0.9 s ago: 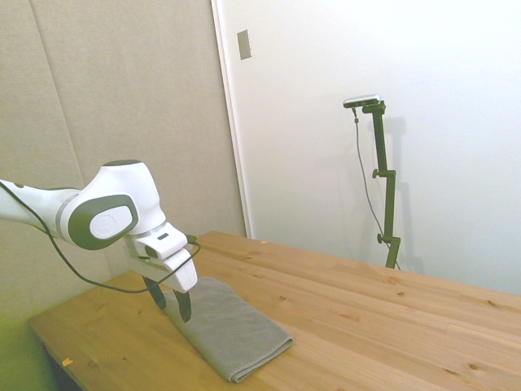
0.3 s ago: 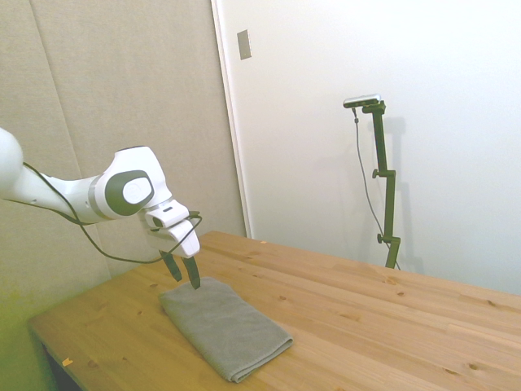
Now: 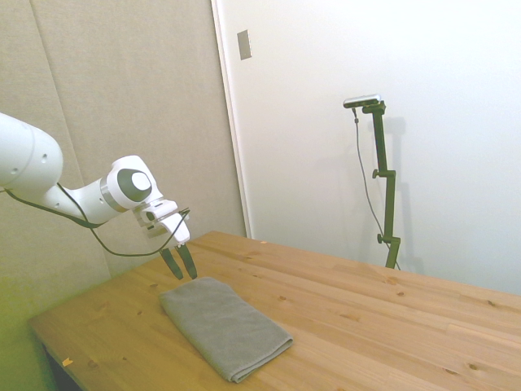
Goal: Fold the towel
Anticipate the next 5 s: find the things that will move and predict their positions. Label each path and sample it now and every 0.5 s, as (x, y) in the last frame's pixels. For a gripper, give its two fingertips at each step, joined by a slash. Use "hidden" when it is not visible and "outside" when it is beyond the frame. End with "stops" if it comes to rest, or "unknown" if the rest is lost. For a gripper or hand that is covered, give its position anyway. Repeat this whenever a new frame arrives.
gray towel: (225, 327) (225, 327) (225, 327) (225, 327) (225, 327) (225, 327) (224, 327) (220, 321) (213, 310) (221, 309) (232, 318)
gripper: (194, 275)/(182, 276) (190, 268)/(181, 273) (181, 270)/(175, 276) (182, 274)/(177, 282) (184, 279)/(179, 288) (186, 285)/(180, 293) (184, 291)/(180, 296) (172, 289)/(172, 289) (179, 261)/(179, 261) (193, 259)/(193, 259) (226, 290)/(226, 290)

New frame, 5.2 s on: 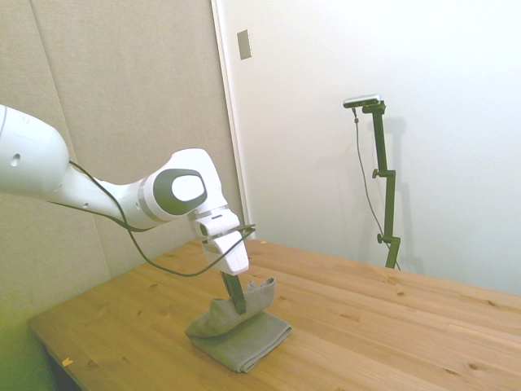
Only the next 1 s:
gripper: (238, 306)/(238, 306) (250, 314)/(248, 313) (199, 303)/(188, 298)

